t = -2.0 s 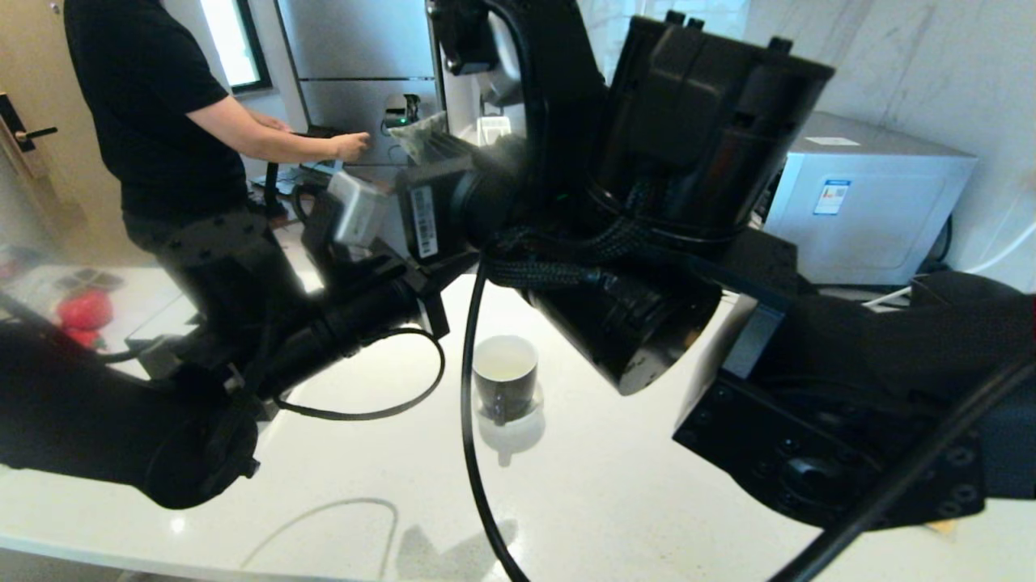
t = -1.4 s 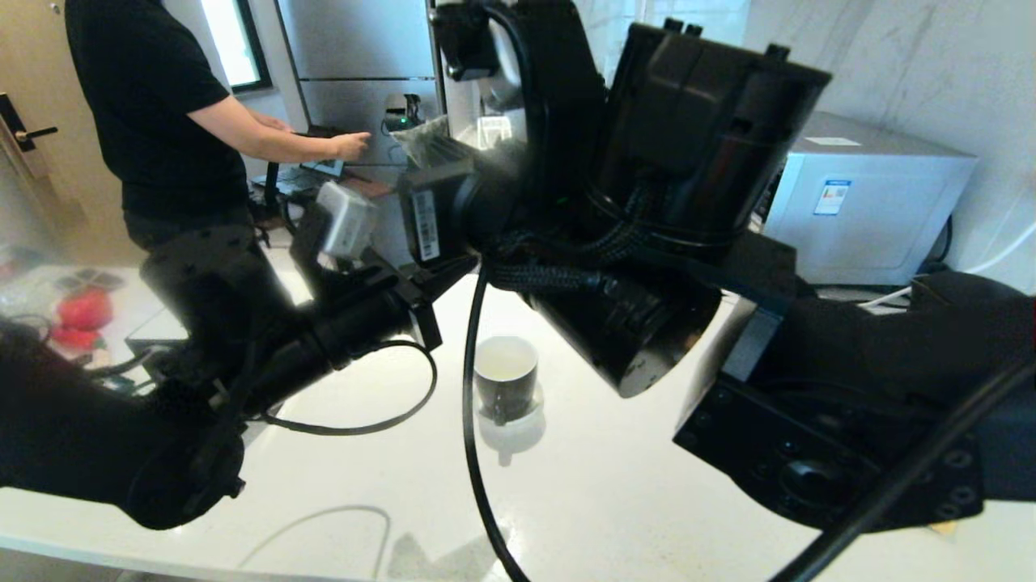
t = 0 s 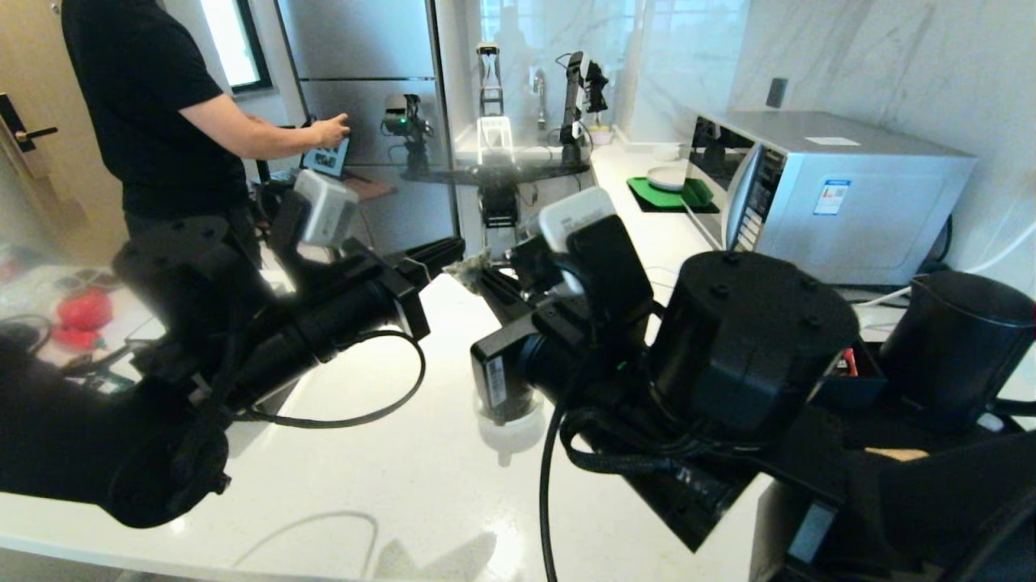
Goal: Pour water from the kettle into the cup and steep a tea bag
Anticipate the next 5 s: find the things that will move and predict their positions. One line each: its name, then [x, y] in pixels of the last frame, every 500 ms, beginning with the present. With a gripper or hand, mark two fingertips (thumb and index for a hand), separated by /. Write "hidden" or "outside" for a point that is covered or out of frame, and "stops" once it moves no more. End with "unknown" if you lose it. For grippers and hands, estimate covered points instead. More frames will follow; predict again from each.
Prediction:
pyramid tea bag: [474, 273] [469, 299] [475, 313] [425, 346] [405, 364] [453, 347] [458, 343] [420, 355] [409, 360] [400, 365] [390, 370]
hand on the right: [337, 121]/[346, 116] [332, 118]/[342, 113] [341, 124]/[350, 119] [348, 132]/[359, 128] [355, 142]/[366, 137] [360, 148]/[372, 143] [364, 151]/[375, 147] [366, 152]/[377, 149] [352, 140]/[363, 135] [337, 126]/[348, 121] [322, 113]/[333, 107]
robot's right gripper: [487, 276]/[489, 275] [478, 303]/[480, 302] [489, 312]/[491, 311] [478, 329]/[502, 317] [464, 316]/[532, 287] [491, 279]/[575, 249] [518, 248]/[603, 221] [607, 203]/[611, 203] [728, 188]/[730, 188] [893, 188]/[896, 188] outside

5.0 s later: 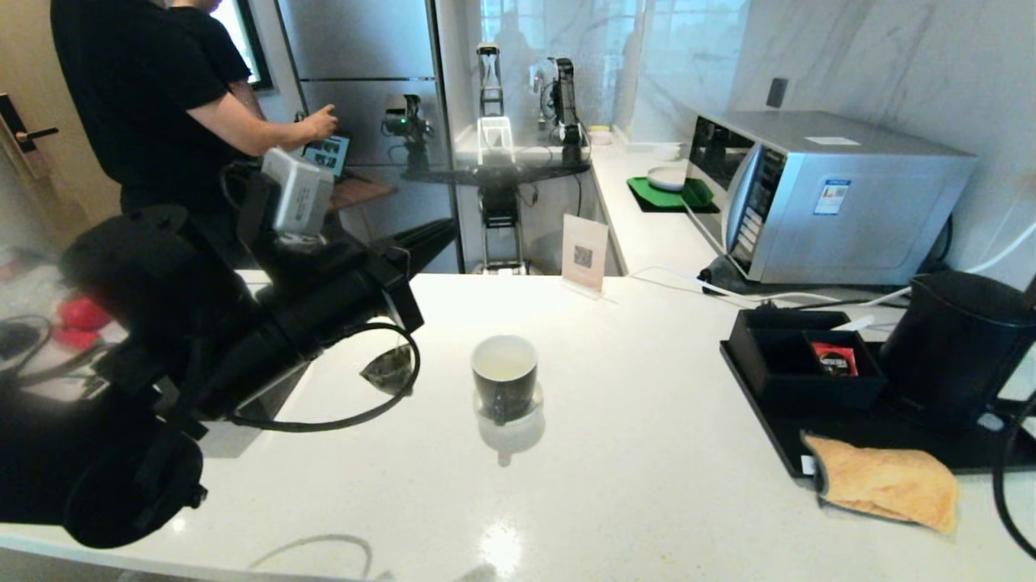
pyramid tea bag: [390, 370] [398, 366] [402, 366] [404, 368] [407, 368] [416, 362] [434, 321] [448, 294] [465, 294] [483, 312] [495, 342]
hand on the right: [322, 113]/[333, 107] [325, 113]/[336, 108] [330, 114]/[341, 109] [335, 115]/[345, 109] [340, 116]/[350, 110] [340, 116]/[351, 110] [345, 121]/[357, 116] outside outside [347, 122]/[358, 118] [338, 116]/[348, 110]
robot's left gripper: [453, 225]/[455, 226] [453, 221]/[455, 222] [454, 221]/[455, 222] [454, 221]/[456, 221] [450, 219]/[452, 220] [451, 214]/[453, 214] [462, 187]/[464, 187] [474, 179]/[476, 179] [479, 187]/[481, 188] [498, 218]/[500, 219] [504, 241]/[505, 242]

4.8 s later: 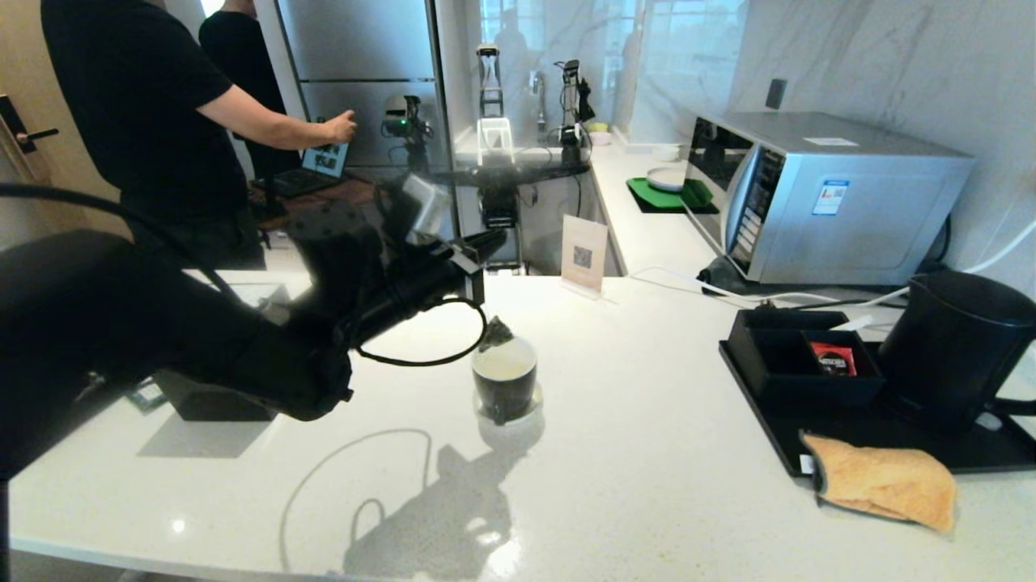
pyramid tea bag: [495, 335] [495, 353] [502, 362] [507, 369] [510, 373] [507, 368] [503, 361] [499, 355] [504, 371] [505, 376] [498, 360]
hand on the right: [343, 118]/[353, 112] [331, 113]/[341, 107] [329, 124]/[339, 118] [332, 134]/[342, 129] [341, 142]/[350, 137] [345, 143]/[355, 139] [347, 143]/[357, 138] [349, 141]/[358, 136] [335, 126]/[345, 120] [319, 113]/[328, 106] [321, 120]/[334, 118]
hand on the left: outside [251, 128]/[261, 137] [256, 129]/[263, 141] [264, 129]/[270, 144] [272, 131]/[278, 145] [274, 131]/[281, 145] [276, 131]/[282, 145] [276, 131]/[282, 145] [261, 130]/[267, 143] outside outside
robot's left gripper: [501, 233]/[503, 234] [508, 252]/[510, 253] [512, 269]/[513, 270] [519, 286]/[520, 287] [523, 303]/[524, 304] [523, 296]/[524, 296] [517, 259]/[518, 260] [514, 261]/[515, 263] [514, 301]/[515, 302] [516, 310]/[517, 311] [514, 273]/[515, 274]

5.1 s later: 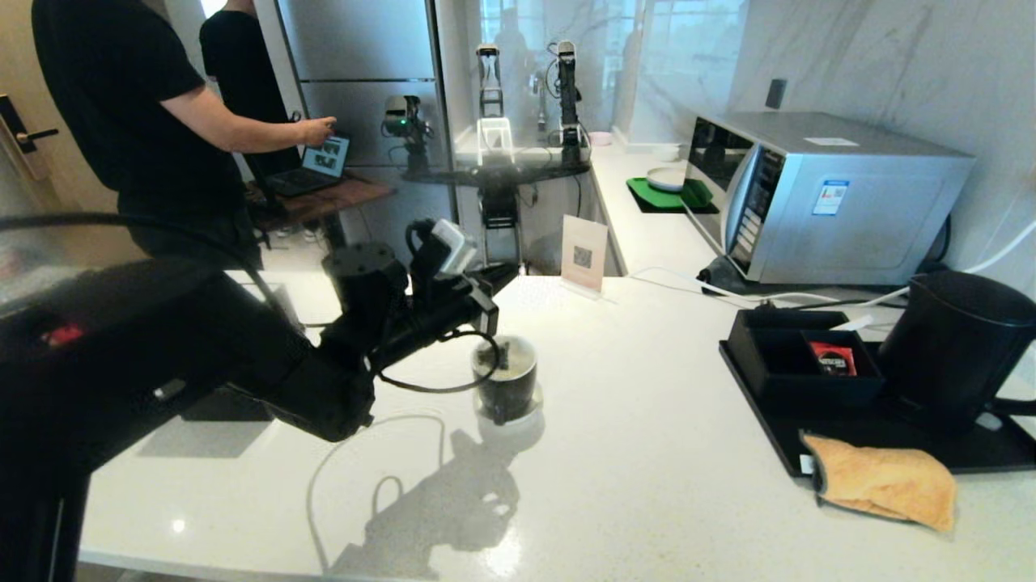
pyramid tea bag: [497, 357] [494, 342] [499, 355] [503, 363] [505, 368] [503, 368] [486, 350] [475, 342] [458, 331] [430, 312] [396, 293]
hand on the right: [322, 121]/[335, 120] [328, 133]/[341, 133] [333, 138]/[346, 138] [339, 141]/[352, 142] [345, 146]/[359, 147] [350, 149]/[365, 150] [352, 148]/[367, 149] [351, 146]/[366, 148] [346, 143]/[360, 143] [340, 137]/[353, 136] [334, 133]/[345, 129]
robot's left gripper: [514, 266]/[515, 267] [510, 242]/[512, 243] [514, 263]/[515, 264] [519, 293]/[521, 294] [520, 310]/[521, 311] [517, 291]/[518, 292] [499, 259]/[501, 260] [484, 247]/[485, 248] [477, 243]/[478, 244] [455, 224]/[457, 225] [403, 185]/[404, 186]

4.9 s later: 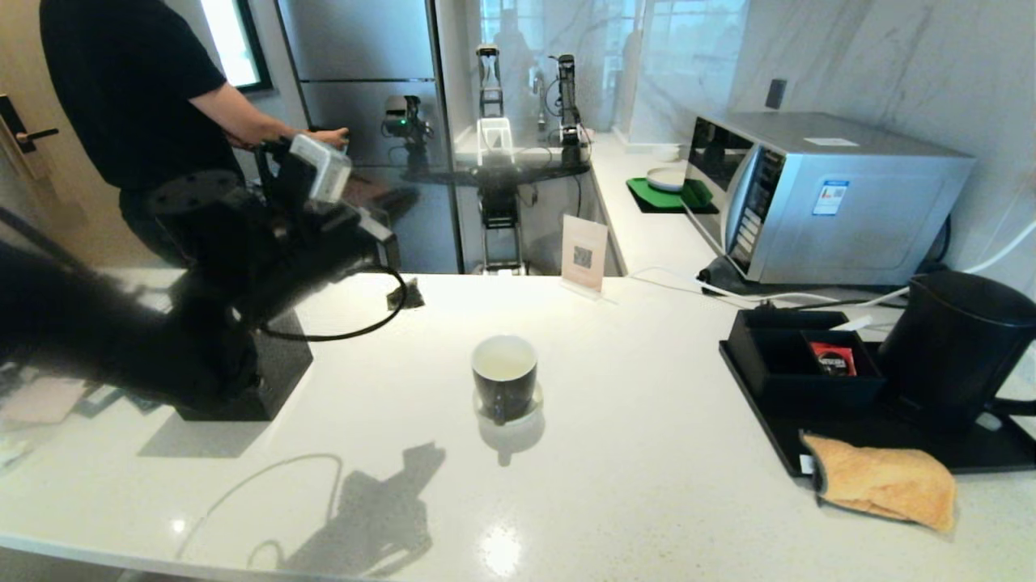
pyramid tea bag: [406, 296] [326, 273] [232, 261] [160, 268] [169, 282] [178, 296] [189, 314] [199, 317] hidden hidden hidden
hand on the left: [246, 139]/[256, 147] outside [256, 133]/[262, 148] [261, 136]/[268, 151] [265, 136]/[271, 152] [268, 137]/[275, 153] [272, 139]/[278, 154] [275, 141]/[280, 155] [277, 141]/[282, 157] [280, 134]/[287, 143] [284, 127]/[291, 129]
robot's left gripper: [412, 191]/[414, 192] [321, 150]/[323, 151] [211, 137]/[213, 138] [134, 154]/[136, 155] [142, 185]/[145, 186] [163, 209]/[166, 209] [161, 227]/[164, 227] [169, 237]/[171, 237] [178, 253]/[180, 253] [186, 269]/[188, 268] [186, 271]/[192, 271]

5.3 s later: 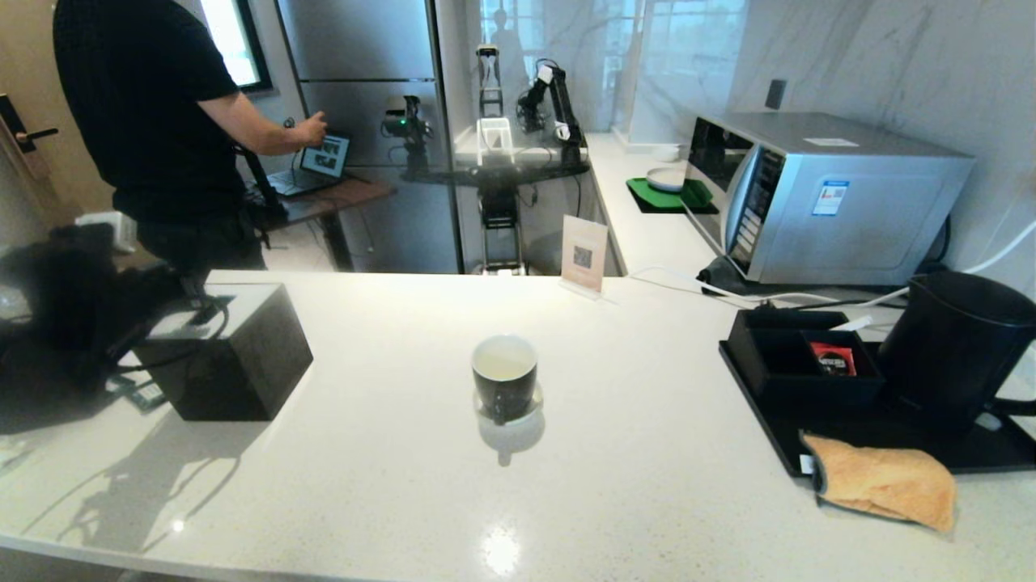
hand on the right: [312, 120]/[322, 113] [317, 115]/[327, 110] [321, 111]/[332, 107] [327, 110]/[339, 109] [333, 110]/[349, 116] [335, 102]/[351, 113] stops
hand on the left: [287, 123]/[295, 120] outside outside outside outside outside outside outside [262, 142]/[272, 150] stops
robot's left gripper: [169, 273]/[209, 267] [158, 280]/[223, 273] [155, 265]/[230, 264] [144, 252]/[225, 256] [118, 248]/[205, 251] [104, 252]/[194, 254] [86, 257]/[183, 258] [61, 235]/[169, 233] [78, 209]/[137, 208] [107, 247]/[110, 247] [111, 325]/[114, 325]

